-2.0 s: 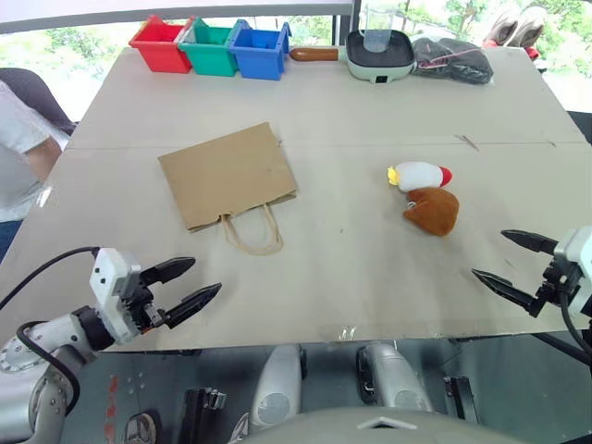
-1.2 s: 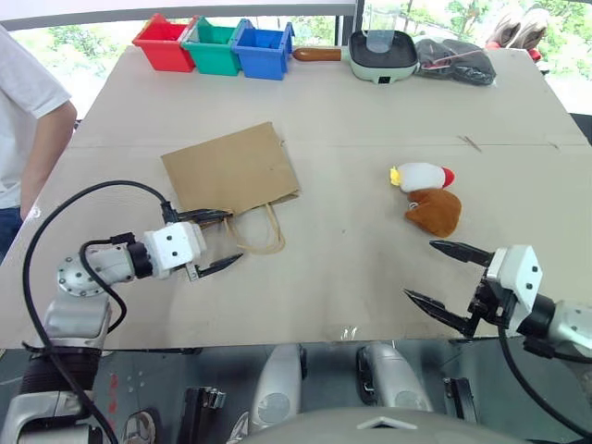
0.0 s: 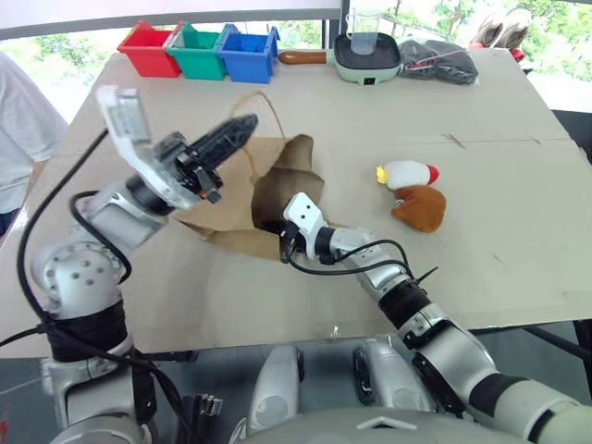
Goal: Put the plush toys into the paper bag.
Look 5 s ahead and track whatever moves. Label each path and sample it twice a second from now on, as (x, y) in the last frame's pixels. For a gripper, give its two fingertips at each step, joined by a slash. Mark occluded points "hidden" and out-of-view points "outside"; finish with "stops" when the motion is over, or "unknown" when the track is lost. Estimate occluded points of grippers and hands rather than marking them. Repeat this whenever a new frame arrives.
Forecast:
brown paper bag: (254, 196) (260, 192) (262, 192) (262, 192) (265, 194) (261, 199) (267, 198) (260, 199) (245, 202) (246, 213) (309, 181)
brown plush toy: (420, 207) (424, 209) (428, 210) (432, 213) (330, 180) (296, 203) (292, 206) (286, 206) (276, 209) hidden hidden
white chicken plush toy: (407, 175) (412, 177) (415, 176) (414, 176) (412, 174) (414, 175) (414, 173) (378, 177) (292, 191) (294, 214) (356, 169)
left gripper: (254, 116)/(257, 118) (204, 96)/(206, 99) (244, 116)/(247, 119) (276, 129)/(278, 131) (286, 129)/(288, 131) (290, 133)/(292, 136) (263, 138)/(266, 141) (273, 133)/(276, 136) (293, 142)/(295, 145) (275, 135)/(278, 138) (280, 70)/(284, 74)
right gripper: (262, 223)/(260, 227) (269, 219)/(267, 223) (371, 202)/(356, 214) (431, 209)/(424, 221) (342, 179)/(337, 190) (294, 179)/(289, 214) (374, 170)/(366, 193) (373, 169)/(369, 182) (280, 182)/(276, 192) (284, 201)/(280, 213) (364, 156)/(359, 167)

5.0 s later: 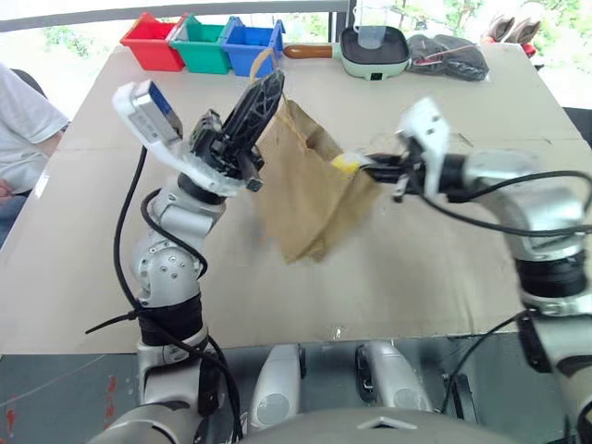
brown paper bag: (309, 181) (308, 191) (307, 201) (296, 209) (291, 209) (322, 148) (307, 202) (316, 203) (319, 202) (320, 187) (333, 179)
brown plush toy: hidden hidden hidden hidden hidden hidden (330, 211) (336, 215) (338, 215) (331, 197) hidden
white chicken plush toy: (356, 169) (341, 179) (326, 189) (303, 191) (302, 191) (315, 122) (309, 189) (313, 190) (314, 190) (316, 179) (329, 164)
left gripper: (280, 70)/(284, 74) (264, 109)/(268, 112) (247, 147)/(251, 150) (235, 161)/(239, 164) (232, 161)/(235, 165) (194, 79)/(198, 83) (265, 120)/(267, 123) (261, 168)/(270, 188) (263, 232)/(278, 266) (268, 207)/(302, 236) (292, 191)/(295, 192)
right gripper: (364, 156)/(359, 167) (343, 162)/(342, 184) (321, 167)/(324, 200) (386, 112)/(370, 143) (344, 138)/(331, 146) (353, 0)/(349, 3) (352, 130)/(343, 140) (358, 188)/(349, 201) (354, 251)/(352, 259) (300, 233)/(296, 241) (309, 229)/(307, 237)

